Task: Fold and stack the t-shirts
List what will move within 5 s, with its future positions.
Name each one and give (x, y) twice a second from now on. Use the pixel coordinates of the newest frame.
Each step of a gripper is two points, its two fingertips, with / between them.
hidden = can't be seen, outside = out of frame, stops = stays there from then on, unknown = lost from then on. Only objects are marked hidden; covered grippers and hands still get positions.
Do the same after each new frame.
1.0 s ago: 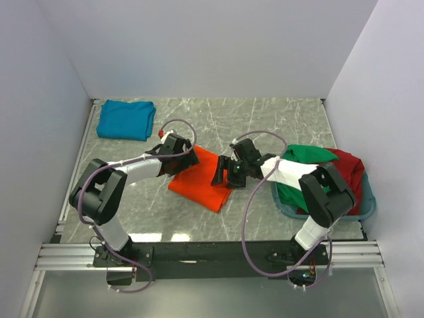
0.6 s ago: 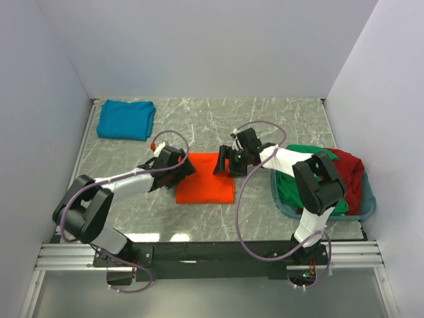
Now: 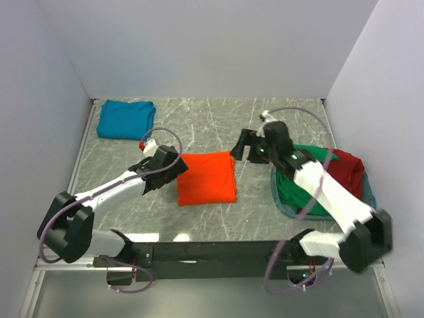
orange folded t-shirt: (207, 178) (207, 178) (207, 178) (186, 165) (159, 140) (140, 125) (129, 118) (127, 120) (125, 119) stops
robot's left gripper: (166, 179)/(184, 166) (174, 174)/(187, 168) (187, 170)/(187, 170) (169, 152)/(169, 152) (139, 120)/(140, 120) (123, 102)/(123, 102) (115, 92)/(116, 92) (111, 106)/(112, 106) (87, 108)/(108, 103) (104, 110)/(123, 95) (138, 183)/(156, 169)
robot's right gripper: (231, 153)/(249, 155) (252, 158)/(271, 163) (254, 162)/(274, 166) (259, 162)/(280, 166) (262, 160)/(283, 164) (262, 161)/(283, 165) (264, 161)/(285, 165) (264, 163)/(285, 167) (266, 160)/(287, 165) (266, 164)/(288, 168) (259, 175)/(278, 179)

